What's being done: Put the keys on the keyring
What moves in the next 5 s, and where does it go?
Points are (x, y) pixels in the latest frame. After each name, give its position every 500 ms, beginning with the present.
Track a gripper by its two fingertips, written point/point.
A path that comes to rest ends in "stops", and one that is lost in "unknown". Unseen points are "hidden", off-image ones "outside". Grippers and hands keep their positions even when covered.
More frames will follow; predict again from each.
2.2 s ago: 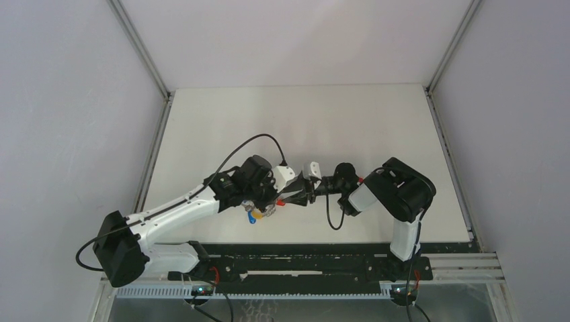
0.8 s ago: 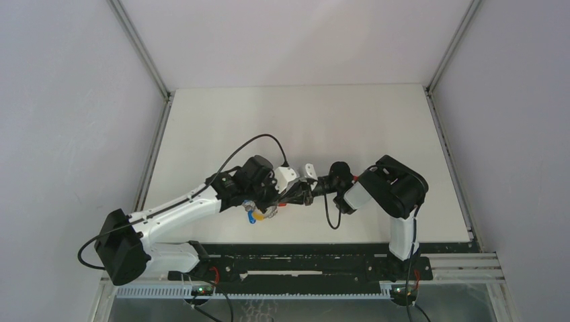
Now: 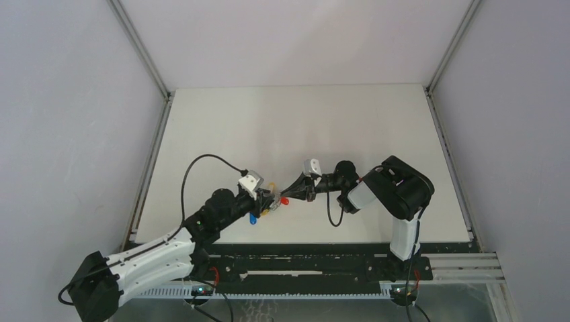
robot's left gripper: (271, 191)/(274, 194) (275, 190)/(277, 193) (276, 191)/(279, 194) (279, 195)/(281, 199) (281, 198)/(282, 201) (281, 196)/(282, 200) (283, 201)/(283, 202) (284, 200)/(284, 201) stops
robot's right gripper: (280, 193)/(280, 192) (281, 190)/(281, 189) (282, 190)/(282, 190) (283, 195)/(283, 194) (285, 194)/(285, 193) (286, 196)/(285, 196) (286, 197)/(285, 196) (285, 197)/(285, 197) (286, 196)/(285, 195) (293, 189)/(293, 184) (316, 177)/(321, 172)

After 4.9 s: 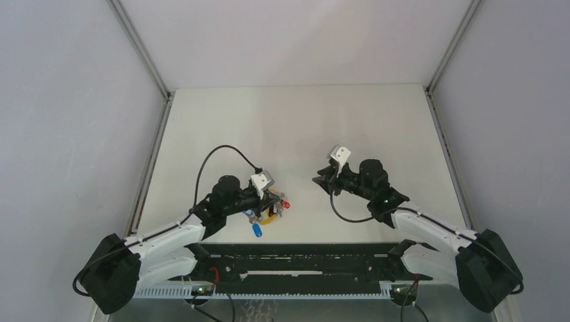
robot's left gripper: (280, 198)/(280, 198) (282, 202)/(282, 202) (284, 205)/(284, 205) stops
robot's right gripper: (313, 178)/(317, 172) (334, 182)/(350, 176) (310, 204)/(318, 191) (292, 207)/(292, 198) (284, 203)/(283, 198) (285, 205)/(285, 201) (286, 204)/(285, 204) (285, 204)/(285, 204) (285, 204)/(285, 204) (285, 205)/(285, 204) (293, 194)/(294, 189)

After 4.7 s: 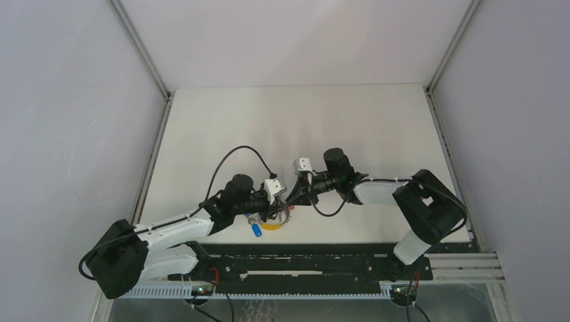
robot's left gripper: (287, 207)/(287, 207) (284, 208)/(284, 208) (285, 204)/(285, 204) (287, 204)/(287, 204) (288, 208)/(288, 208) (289, 209)/(289, 209) (289, 210)/(289, 210) (288, 207)/(289, 208) (282, 204)/(285, 208) (279, 193)/(283, 199) (282, 195)/(286, 201)
robot's right gripper: (286, 204)/(285, 201) (304, 190)/(309, 182) (316, 203)/(322, 194) (304, 209)/(306, 199) (291, 205)/(290, 198) (288, 206)/(288, 202) (288, 207)/(288, 205) (289, 204)/(289, 203) stops

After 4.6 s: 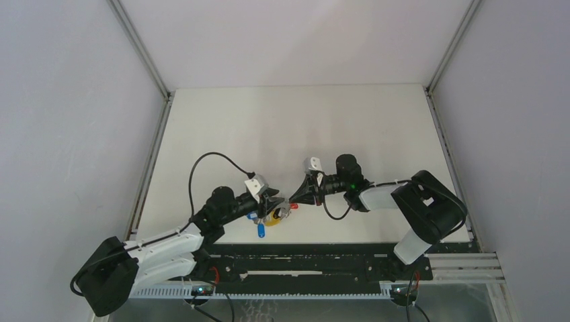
robot's left gripper: (280, 192)/(284, 198) (283, 196)/(286, 202) (284, 201)/(287, 207) (283, 200)/(286, 206) (288, 202)/(290, 208) (290, 206)/(291, 207) (291, 208)/(291, 208) (286, 204)/(286, 204) stops
robot's right gripper: (289, 200)/(288, 200) (289, 200)/(289, 199) (290, 201)/(289, 200) (290, 204)/(290, 203) (290, 204)/(290, 204) (290, 205)/(290, 204) (290, 205)/(290, 204) (298, 192)/(300, 186) (329, 183)/(339, 179) (353, 183)/(368, 183) (358, 187)/(366, 189)

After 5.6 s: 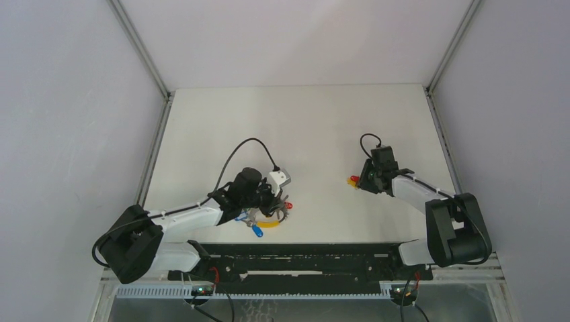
key with yellow tag: (354, 184) (352, 182) hidden hidden (348, 181) (348, 181) (346, 181) (344, 182) (341, 182) (318, 189) (304, 193)
robot's left gripper: (284, 204)/(284, 204) (284, 205)/(284, 205) (284, 206)/(284, 206) (283, 205)/(283, 205) (283, 205)/(283, 205) (283, 205)/(283, 205) (283, 205)/(283, 205) (283, 205)/(283, 205) (282, 206)/(282, 206) (281, 202)/(281, 202) (279, 193)/(279, 193)
robot's right gripper: (358, 185)/(363, 187) (354, 183)/(359, 185) (334, 183)/(338, 183) (342, 178)/(348, 176) (343, 181)/(345, 180) (346, 183)/(348, 180) (341, 182)/(344, 178) (343, 183)/(345, 179) (340, 179)/(340, 179) (321, 185)/(321, 184) (305, 193)/(306, 192)

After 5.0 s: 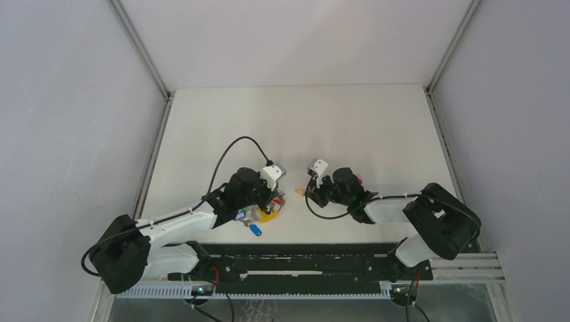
key with yellow tag: (303, 193) (294, 194) (281, 192) (273, 192) hidden hidden hidden (300, 195) stops
robot's left gripper: (279, 193)/(279, 193) (277, 190)/(277, 190) (264, 180)/(264, 180) stops
robot's right gripper: (305, 192)/(306, 192) (311, 201)/(314, 198) (302, 194)/(306, 186) (308, 205)/(309, 195) (308, 204)/(308, 195) (304, 199)/(304, 198) (298, 194)/(298, 193) (297, 194)/(297, 193) (307, 196)/(310, 193) (299, 195)/(303, 190) (305, 197)/(307, 193)

